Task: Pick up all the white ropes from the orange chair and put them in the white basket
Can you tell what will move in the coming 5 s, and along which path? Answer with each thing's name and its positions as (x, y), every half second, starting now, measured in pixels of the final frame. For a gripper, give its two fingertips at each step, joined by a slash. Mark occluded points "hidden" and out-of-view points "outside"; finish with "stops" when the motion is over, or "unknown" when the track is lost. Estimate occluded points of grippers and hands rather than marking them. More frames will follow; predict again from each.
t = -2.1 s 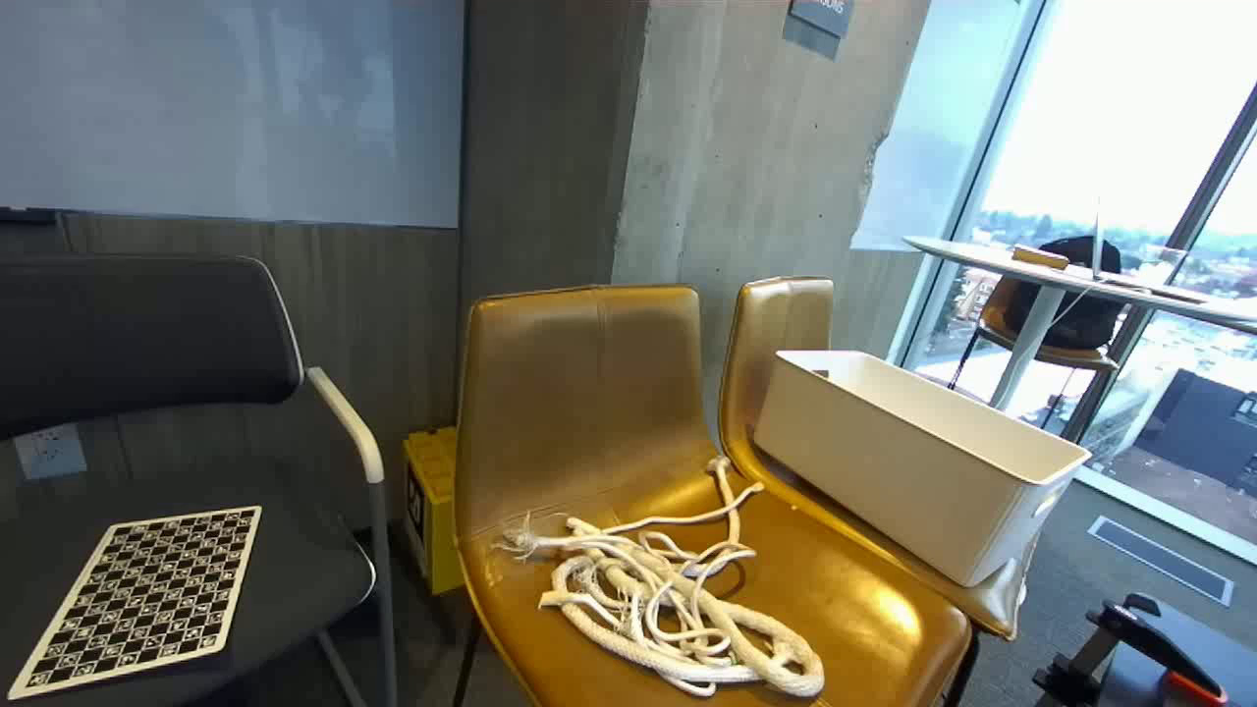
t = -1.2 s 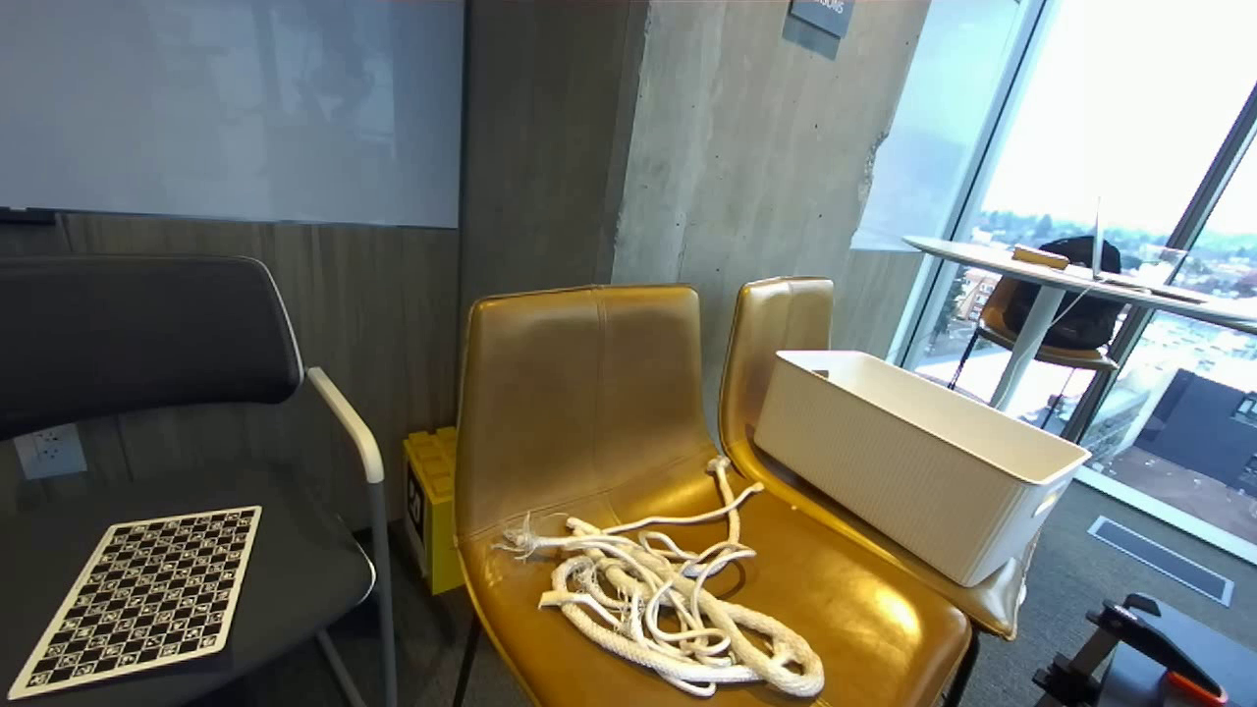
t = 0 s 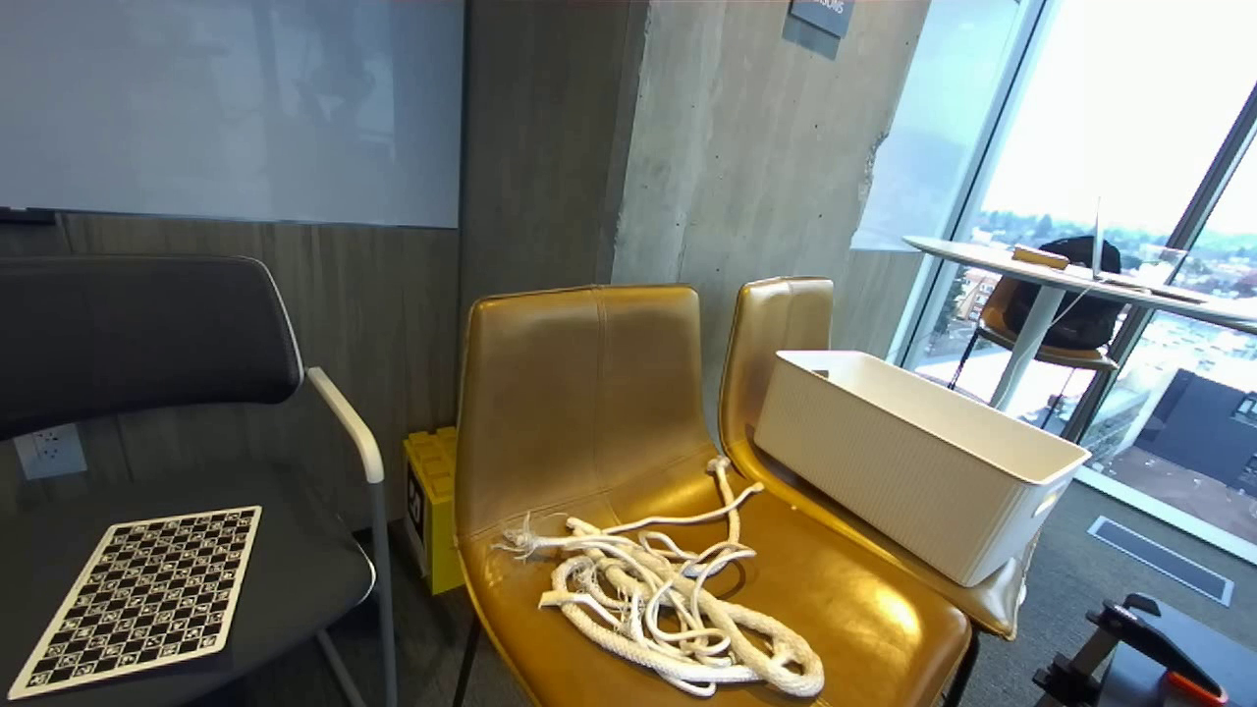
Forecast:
thick white rope bundle: (672, 605) (672, 605) (672, 605) (672, 605) (672, 605) (672, 605) (672, 600) (673, 592) (674, 584) (691, 489) (745, 341)
long thin white rope: (664, 611) (664, 611) (664, 611) (664, 611) (664, 611) (664, 611) (663, 608) (661, 604) (660, 600) (663, 524) (702, 418)
short frayed white rope: (687, 571) (687, 571) (687, 571) (687, 571) (687, 571) (687, 571) (692, 570) (698, 568) (704, 566) (742, 497) (811, 368)
gripper: outside outside (1132, 396)/(1145, 446) (908, 406)/(897, 457) (751, 459)/(730, 516) (708, 504)/(692, 558) (700, 574)/(684, 631) (702, 592)/(694, 617) (700, 580)/(700, 580) (718, 454)/(718, 454) (771, 292)/(771, 292)

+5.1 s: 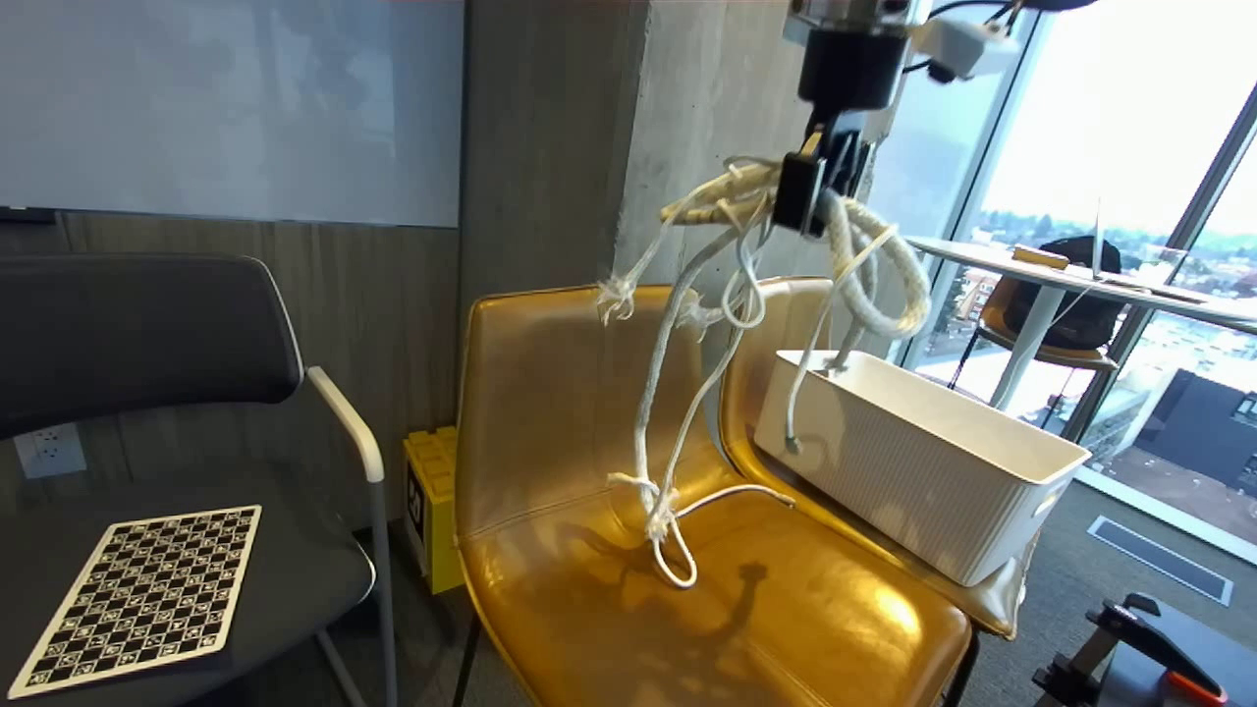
thick white rope bundle: (762, 298) (851, 252) (940, 206) (1022, 167) (1005, 219) (988, 241) (982, 267) (976, 293) (972, 312) hidden hidden
long thin white rope: (715, 389) (772, 362) (829, 335) (881, 313) (873, 345) (867, 358) (857, 367) (846, 376) (828, 390) (788, 416) (770, 428)
short frayed white rope: (831, 330) (827, 412) (824, 493) (821, 570) stops
gripper: (809, 246)/(809, 246) (977, 78)/(977, 78) (1066, 44)/(1066, 44) (1041, 124)/(1041, 124) (1023, 183)/(1023, 183) (1006, 205)/(1006, 205) (988, 231)/(988, 231) (982, 290)/(982, 290) (985, 302)/(985, 302) (978, 297)/(979, 298) (949, 265)/(960, 267)

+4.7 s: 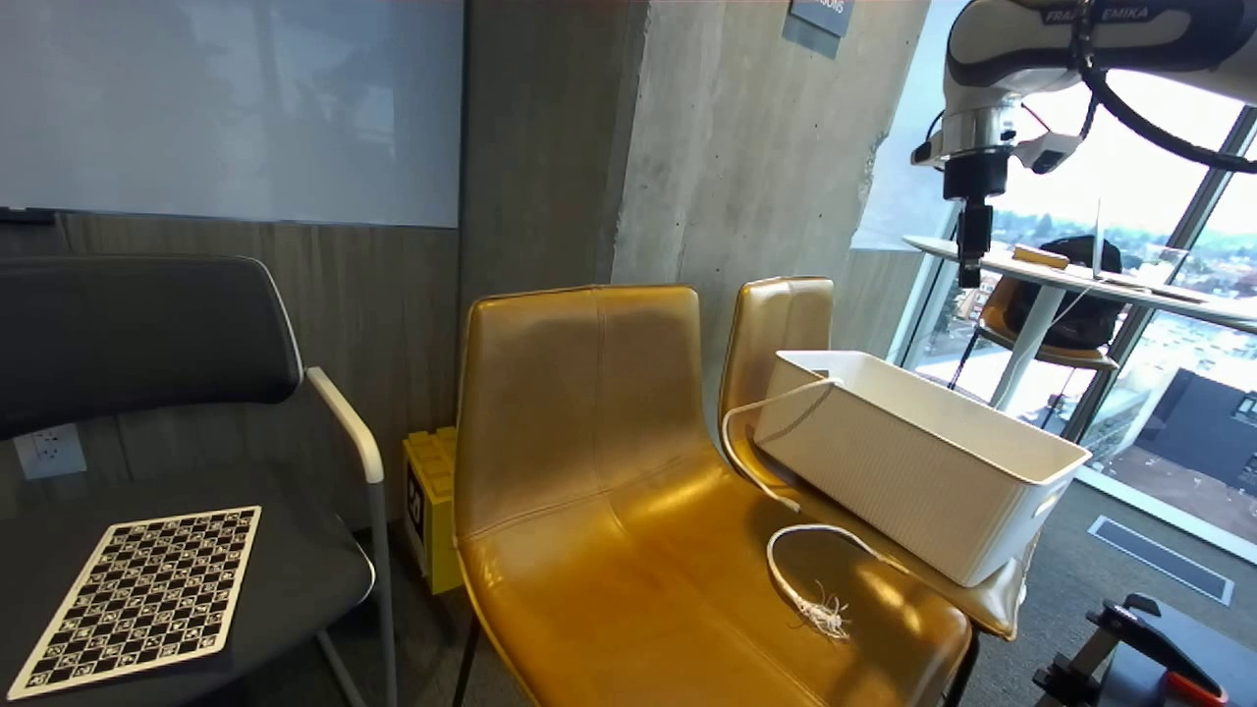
gripper: (969, 287)/(971, 289) (944, 244)/(966, 246) (1012, 216)/(1040, 215) (1027, 272)/(1046, 273) (933, 311)/(936, 329) (883, 327)/(886, 363) (879, 363)/(895, 423) (870, 343)/(889, 415) (861, 341)/(880, 411) (836, 323)/(855, 393) (813, 276)/(834, 333)

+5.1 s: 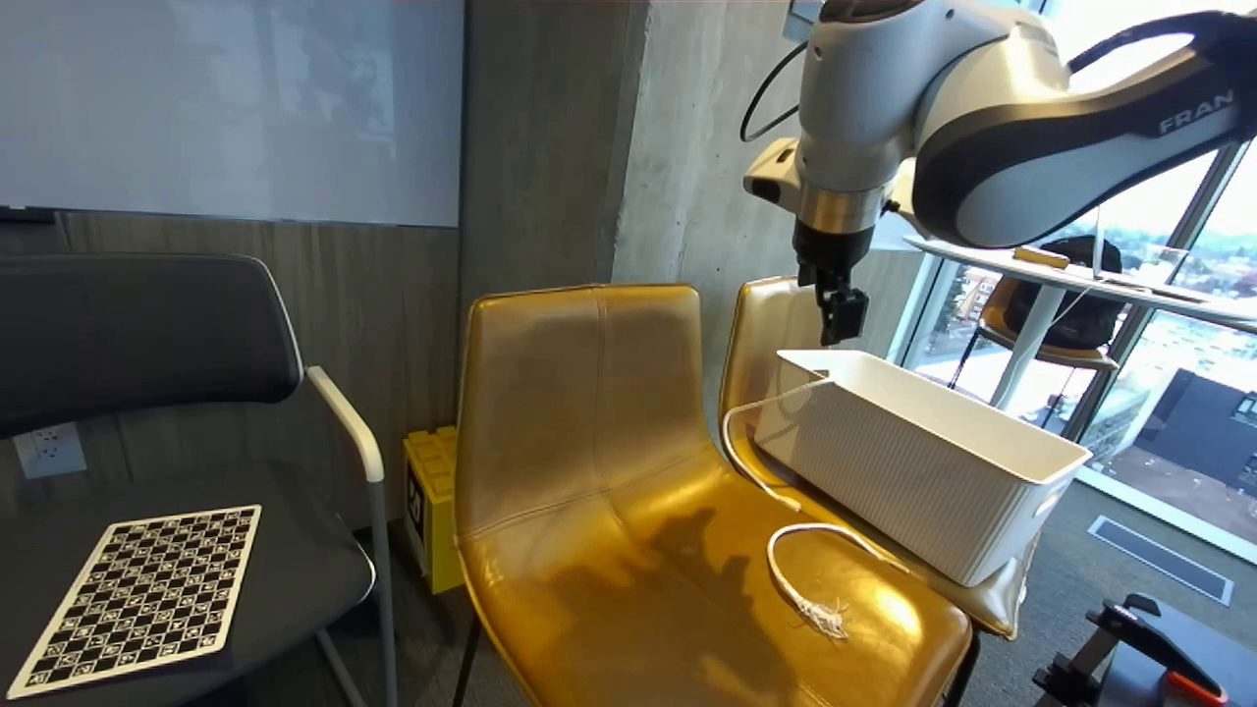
long thin white rope: (770, 428) (770, 428) (770, 428) (770, 428) (769, 429) (773, 422) (805, 362) (865, 289) (908, 278) (902, 248) (988, 244)
gripper: (806, 285)/(828, 339) (797, 324)/(823, 370) (784, 333)/(810, 375) (792, 358)/(818, 397) (799, 372)/(817, 398) (810, 384)/(812, 388) (820, 286)/(820, 287) (929, 197)/(929, 198) (937, 210)/(937, 211) (951, 152)/(951, 154) (1031, 126)/(1031, 127)

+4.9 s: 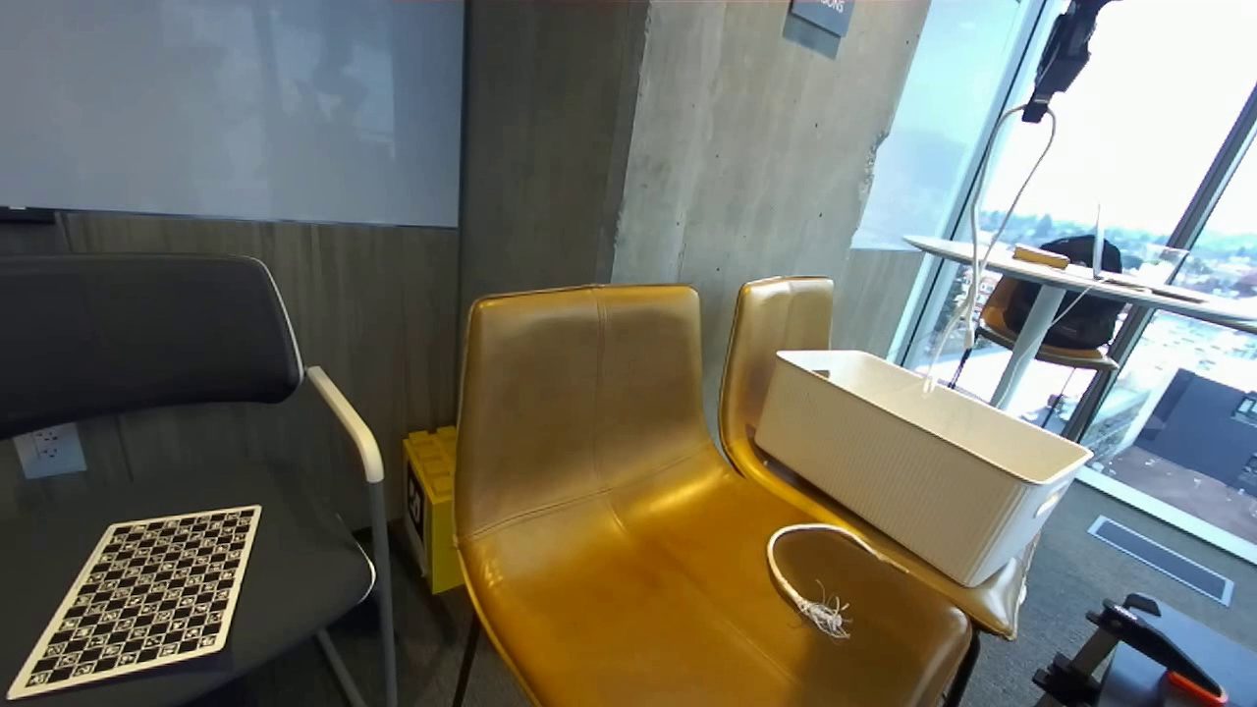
long thin white rope: (992, 240) (962, 269) hidden hidden hidden hidden hidden hidden hidden hidden hidden
short frayed white rope: (821, 570) (821, 570) (821, 570) (821, 570) (821, 570) (821, 570) (821, 570) (819, 567) (812, 557) (791, 530) (748, 487)
gripper: (1031, 120)/(1031, 121) (1019, 172)/(1019, 174) (999, 178)/(999, 198) (899, 264)/(918, 302) (836, 362)/(863, 406) (793, 409)/(821, 454) (775, 466)/(805, 513) (759, 494)/(786, 542) (759, 499)/(777, 531) (764, 501)/(766, 506) (740, 462)/(740, 462)

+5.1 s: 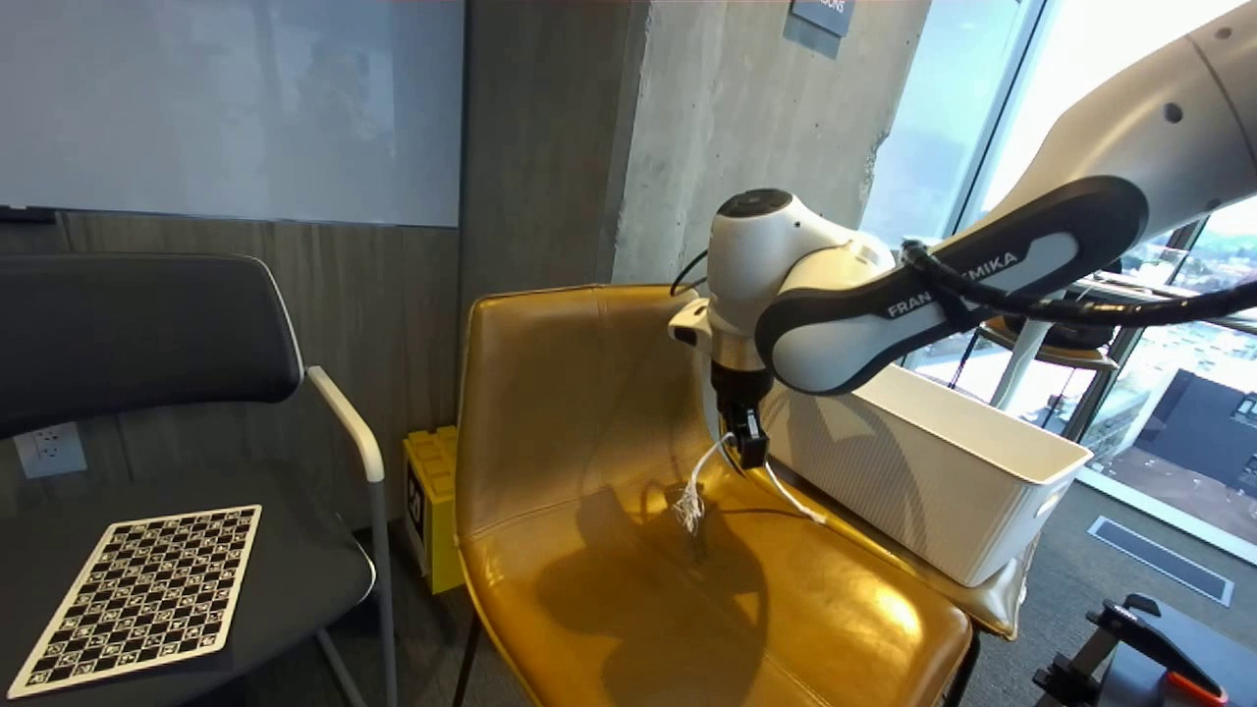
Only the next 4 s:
short frayed white rope: (742, 481) (753, 333) (849, 275) (896, 312) (927, 321) hidden hidden hidden hidden
gripper: (736, 449)/(736, 449) (765, 300)/(765, 300) (885, 241)/(885, 241) (917, 295)/(917, 295) (949, 296)/(949, 297) (950, 291)/(950, 309) (901, 287)/(907, 314) (864, 314)/(876, 342) (855, 322)/(867, 352)

